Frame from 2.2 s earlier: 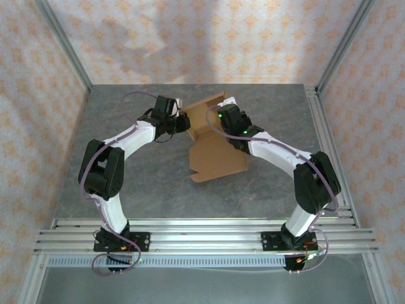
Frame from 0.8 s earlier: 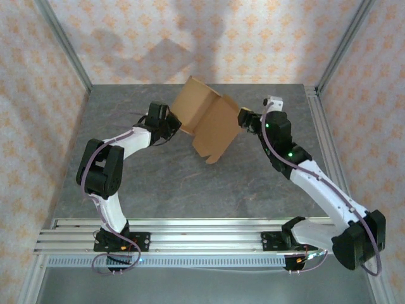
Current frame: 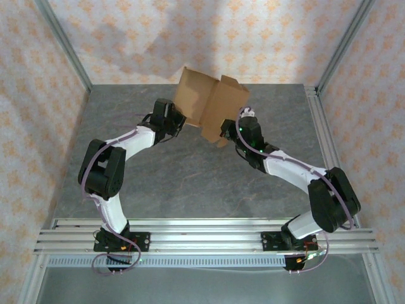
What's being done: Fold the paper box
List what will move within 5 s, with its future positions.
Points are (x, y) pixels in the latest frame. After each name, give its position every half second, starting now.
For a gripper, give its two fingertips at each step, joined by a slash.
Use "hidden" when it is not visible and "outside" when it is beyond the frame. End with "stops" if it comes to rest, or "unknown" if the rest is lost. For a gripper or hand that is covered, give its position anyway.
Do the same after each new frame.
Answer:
brown cardboard box: (209, 105) (215, 106) (215, 120) (221, 132) (218, 133) (216, 134) (219, 135) stops
robot's left gripper: (184, 120)/(184, 119) (176, 132)/(187, 115) (153, 130)/(169, 116) (166, 144)/(183, 131) (183, 143)/(194, 133) (190, 144)/(198, 137) (199, 148)/(207, 141) (186, 136)/(201, 129) (195, 125)/(201, 131) (198, 124)/(202, 129) (197, 118)/(201, 123)
robot's right gripper: (225, 122)/(225, 122) (230, 118)/(231, 118) (238, 124)/(238, 124) (232, 125)/(244, 122) (223, 120)/(235, 119) (211, 124)/(222, 123) (216, 123)/(227, 122) (229, 117)/(247, 115) (239, 124)/(259, 122) (244, 128)/(264, 125) (245, 130)/(265, 127)

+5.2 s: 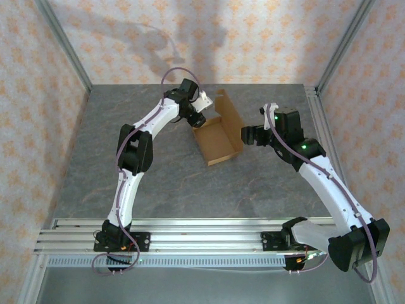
brown cardboard box: (220, 132) (220, 134) (219, 135) (220, 136) (220, 138) (220, 139) (218, 140) (215, 141) (213, 141) (212, 139) (216, 138)
robot's left gripper: (197, 117)/(202, 122) (199, 118)/(201, 120) (196, 120)/(201, 124) (188, 136)/(195, 139) (181, 139)/(196, 142) (177, 116)/(195, 125) (173, 118)/(192, 126) (183, 109)/(195, 119) (188, 119)/(193, 123) (187, 122)/(189, 123) (191, 129)/(191, 129)
robot's right gripper: (245, 130)/(265, 127) (245, 129)/(265, 126) (245, 129)/(265, 125) (248, 126)/(268, 124) (251, 129)/(271, 127) (244, 135)/(258, 126) (250, 137)/(250, 137) (245, 133)/(245, 132) (242, 129)/(242, 129) (241, 128)/(241, 127) (237, 130)/(246, 122)

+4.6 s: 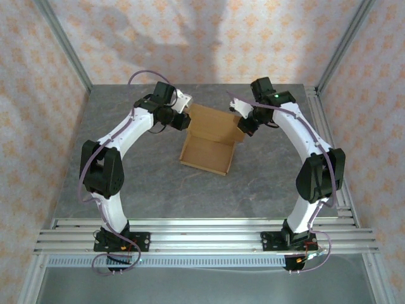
brown cardboard box: (211, 139) (218, 138) (220, 134) (221, 136) (220, 139) (218, 140) (218, 136) (219, 132) (220, 131) (220, 135) (220, 140)
robot's left gripper: (188, 122)/(189, 123) (191, 128)/(191, 129) (191, 128)/(191, 128) (190, 132)/(190, 132) (189, 131)/(189, 131) (189, 132)/(189, 132) (192, 125)/(192, 125) (194, 121)/(194, 121) (197, 121)/(197, 121) (197, 125)/(197, 125) (197, 129)/(197, 129)
robot's right gripper: (240, 128)/(241, 128) (240, 132)/(251, 124) (244, 129)/(255, 121) (245, 123)/(254, 112) (246, 121)/(247, 119) (245, 123)/(245, 123) (244, 119)/(244, 119) (243, 118)/(243, 118) (244, 122)/(244, 122) (243, 129)/(243, 129) (244, 132)/(244, 132)

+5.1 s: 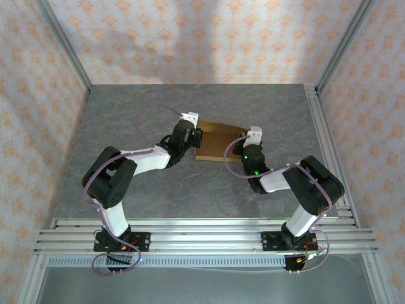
robot's left gripper: (197, 129)/(198, 129) (198, 130)/(198, 130) (196, 129)/(199, 130) (189, 131)/(204, 136) (188, 116)/(200, 123) (191, 121)/(197, 127) (193, 121)/(198, 125) (197, 124)/(197, 124) stops
robot's right gripper: (244, 133)/(244, 133) (238, 129)/(252, 129) (251, 127)/(271, 127) (261, 126)/(281, 127) (255, 125)/(274, 122) (254, 129)/(272, 125) (254, 129)/(272, 126) (254, 130)/(272, 126) (249, 129)/(264, 123) (239, 133)/(255, 124) (244, 137)/(251, 132)

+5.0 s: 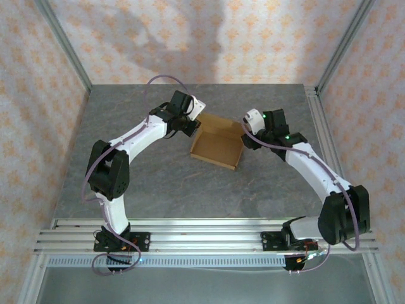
brown cardboard box: (219, 141) (218, 141) (222, 135) (225, 133) (226, 133) (227, 133) (228, 134) (228, 135) (227, 137) (226, 136) (223, 135)
robot's left gripper: (195, 125)/(195, 125) (195, 125)/(195, 125) (197, 124)/(198, 124) (203, 121)/(203, 121) (205, 122)/(205, 122) (206, 125)/(206, 125) (205, 125)/(205, 126) (204, 128)/(206, 129) (188, 138)/(205, 144) (183, 125)/(202, 128) (195, 136)/(205, 135)
robot's right gripper: (244, 137)/(252, 132) (248, 136)/(248, 136) (249, 129)/(249, 129) (250, 126)/(250, 126) (250, 131)/(250, 131) (250, 135)/(250, 135) (244, 131)/(260, 130) (247, 110)/(262, 115) (246, 124)/(260, 129) (248, 136)/(262, 142) (242, 135)/(253, 139)

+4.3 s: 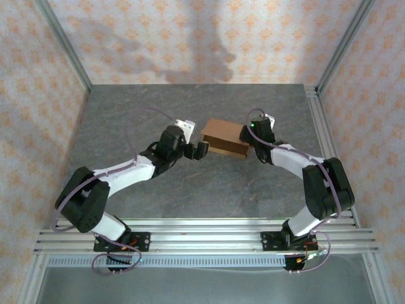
brown cardboard box: (227, 137) (224, 136) (221, 134) (219, 133) (220, 133) (221, 134) (221, 134) (220, 133) (217, 131) (214, 126) (213, 125)
robot's left gripper: (186, 135)/(205, 143) (193, 124)/(207, 124) (198, 134)/(205, 133) (196, 134)/(203, 133) (195, 134)/(202, 133) (193, 137)/(205, 135) (192, 132)/(199, 131) (195, 132)/(198, 131) (193, 130)/(194, 130) (190, 129)/(191, 129) (190, 130)/(191, 130)
robot's right gripper: (246, 131)/(261, 136) (246, 136)/(258, 141) (238, 133)/(245, 135) (237, 130)/(240, 131) (238, 127)/(239, 128) (246, 130)/(256, 138) (244, 133)/(253, 140) (243, 133)/(252, 141) (239, 129)/(250, 139) (234, 120)/(239, 128) (231, 116)/(236, 124)

